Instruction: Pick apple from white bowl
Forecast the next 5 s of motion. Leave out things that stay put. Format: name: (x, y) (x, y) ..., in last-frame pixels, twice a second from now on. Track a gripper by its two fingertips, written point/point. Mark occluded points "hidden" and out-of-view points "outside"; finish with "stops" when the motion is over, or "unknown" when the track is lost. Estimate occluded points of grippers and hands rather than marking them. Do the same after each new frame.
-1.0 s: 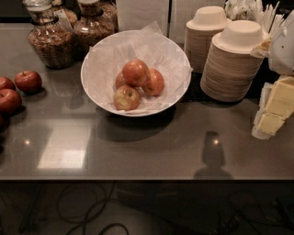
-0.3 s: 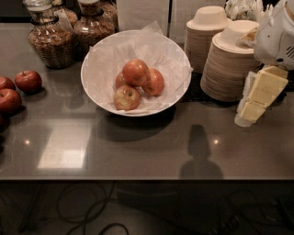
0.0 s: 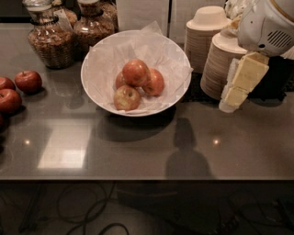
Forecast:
robot gripper with yellow fingers: (226, 109)/(221, 33) (220, 107)/(217, 32) (200, 103)/(202, 34) (178, 96)/(186, 38) (163, 96)/(171, 42) (152, 99)/(158, 45) (140, 102)/(145, 49) (136, 102)/(140, 51) (134, 100)/(138, 53) (130, 92)/(133, 61) (129, 87)/(131, 65)

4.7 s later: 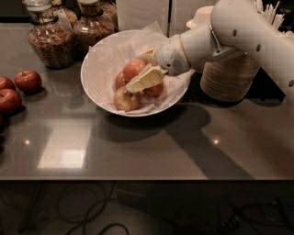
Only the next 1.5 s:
orange-red apple: (153, 84) (152, 88) stops

